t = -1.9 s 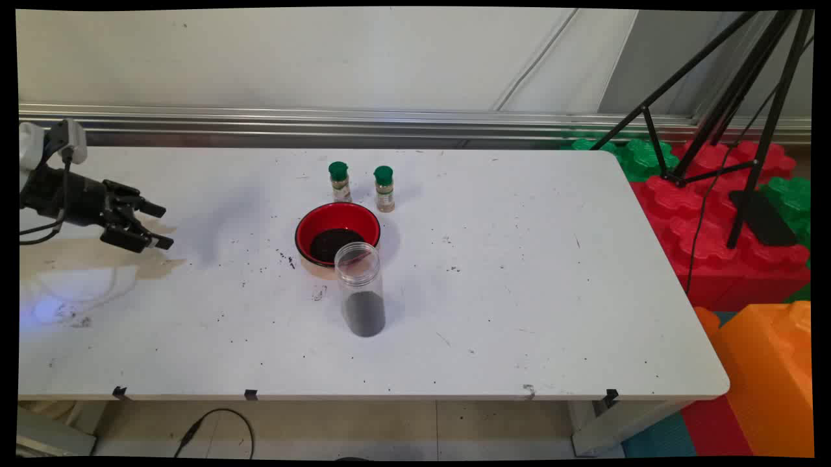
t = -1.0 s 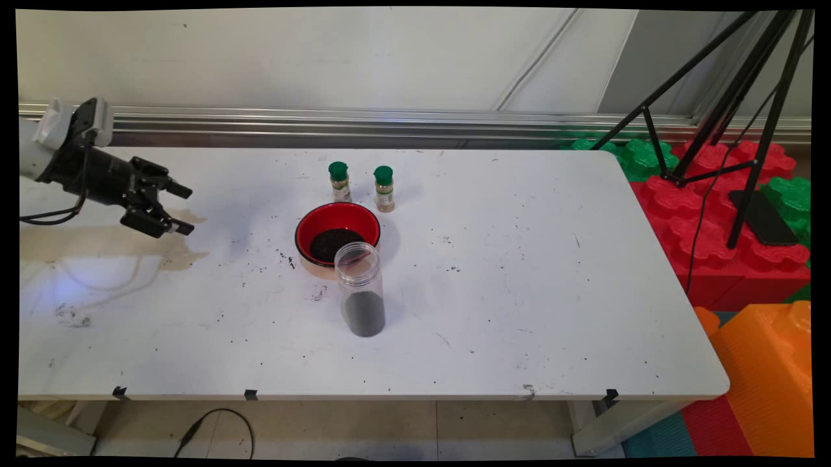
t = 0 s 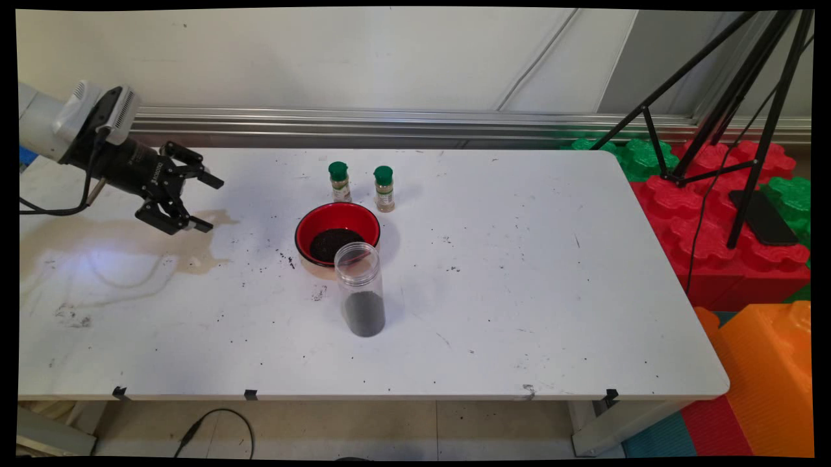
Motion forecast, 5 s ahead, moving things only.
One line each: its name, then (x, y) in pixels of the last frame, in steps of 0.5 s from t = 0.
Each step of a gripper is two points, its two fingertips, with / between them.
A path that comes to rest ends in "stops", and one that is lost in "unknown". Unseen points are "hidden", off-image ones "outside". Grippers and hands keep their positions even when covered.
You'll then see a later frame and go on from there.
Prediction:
black robot gripper: (212, 228)/(222, 184) (220, 231)/(239, 185) (230, 238)/(254, 190) (243, 245)/(273, 197) (262, 254)/(293, 207) (280, 268)/(313, 221) (298, 282)/(332, 236) (316, 296)/(350, 246) (332, 306)/(364, 256) (342, 313)/(370, 266) (346, 318)/(371, 269)

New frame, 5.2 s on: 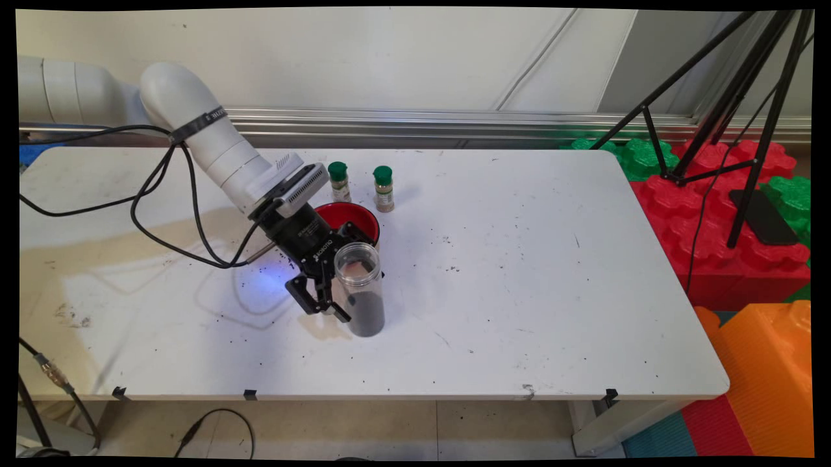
clear plastic jar: (361, 291) (362, 291) (364, 291) (366, 291) (370, 289) (372, 290) (375, 289) (380, 278) (387, 266) (393, 252) (401, 211)
black granules: (365, 314) (365, 314) (365, 314) (366, 314) (368, 313) (370, 314) (370, 315) (375, 306) (381, 296) (388, 284) (400, 247)
black robot gripper: (348, 320)/(371, 270) (351, 323)/(374, 272) (357, 321)/(378, 272) (363, 318)/(383, 272) (369, 316)/(388, 272) (374, 316)/(392, 274) (381, 314)/(390, 273) (388, 302)/(395, 265) (396, 288)/(402, 257) (403, 272)/(408, 246) (414, 230)/(418, 206)

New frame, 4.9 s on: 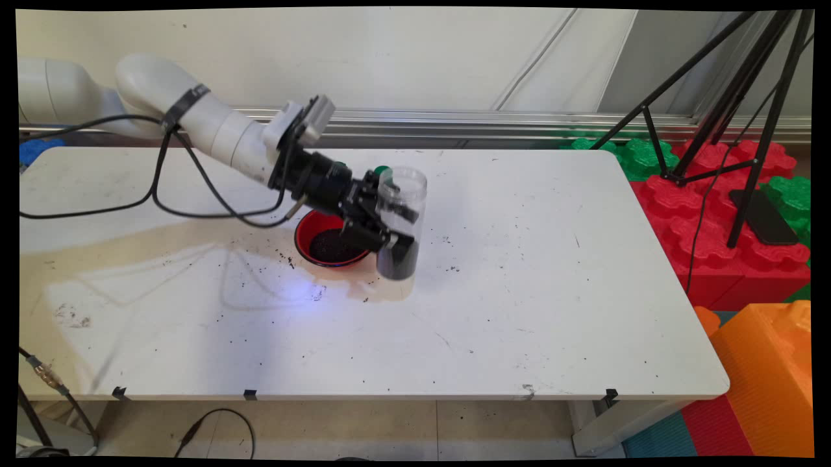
clear plastic jar: (400, 223) (405, 179) (404, 136) (393, 111) (382, 101) (372, 103) (363, 108) (357, 115) (354, 124) (351, 131) (349, 139)
black granules: (397, 258) (405, 216) (405, 175) (395, 146) (384, 133) (375, 127) (366, 122) (359, 119) stops
black robot gripper: (412, 243)/(417, 218) (419, 196)/(420, 174) (419, 152)/(418, 131) (408, 127)/(407, 104) (395, 120)/(394, 93) (385, 122)/(384, 93) (376, 127)/(378, 96) (370, 134)/(374, 102) (366, 140)/(372, 109) (364, 147)/(370, 117) (361, 154)/(367, 126)

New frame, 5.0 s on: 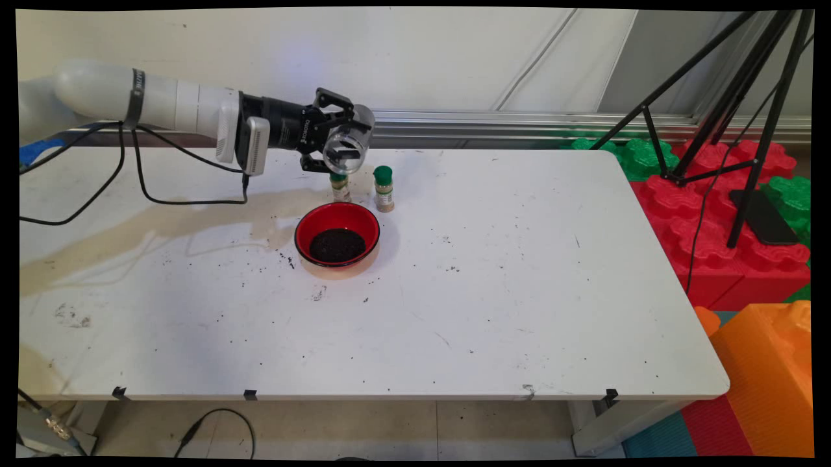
black granules: (357, 125) (357, 125) (357, 125) (357, 126) (355, 134) (350, 147) (346, 151) (342, 155) (339, 162) (337, 171) (336, 183)
black robot gripper: (361, 154)/(367, 126) (361, 154)/(367, 131) (360, 154)/(367, 136) (360, 154)/(366, 140) (358, 156)/(364, 145) stops

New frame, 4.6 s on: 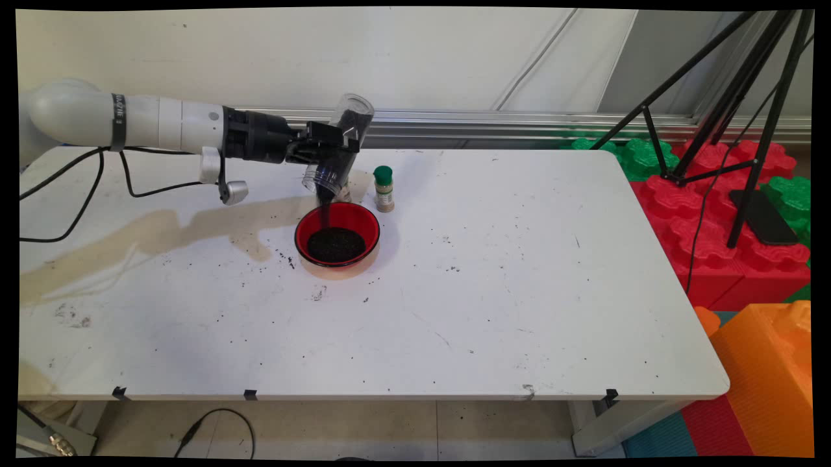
clear plastic jar: (339, 144) (342, 144) (345, 144) (347, 143) (350, 143) (352, 142) (353, 140) stops
black granules: (336, 173) (336, 185) (335, 197) (336, 206) (337, 215) (338, 223) (338, 230) (338, 235) stops
black robot gripper: (355, 152)/(358, 148) (357, 151)/(360, 147) (359, 150)/(363, 146) (362, 149)/(366, 145) (366, 148)/(370, 143) (368, 147)/(372, 142) (369, 146)/(373, 141) (370, 145)/(374, 140) stops

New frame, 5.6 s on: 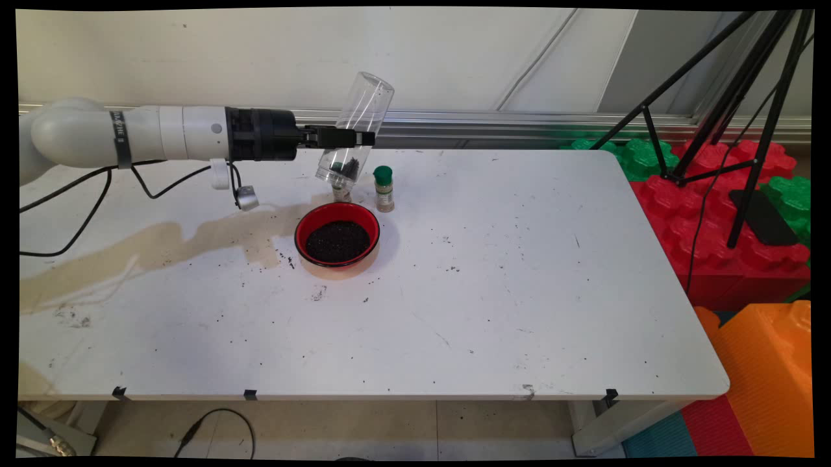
clear plastic jar: (355, 131) (351, 126) (347, 122) (343, 120) (339, 119) (337, 118) (336, 118) (329, 106) (322, 93) (319, 88) (317, 82)
black robot gripper: (373, 136)/(375, 139) (369, 133)/(371, 134) (365, 130)/(367, 130) (361, 129)/(364, 129) (356, 129)/(360, 129) (354, 127)/(358, 127) (353, 125)/(357, 125) (347, 115)/(352, 109) (340, 105)/(345, 90) (337, 101)/(343, 77) (334, 96)/(340, 65)

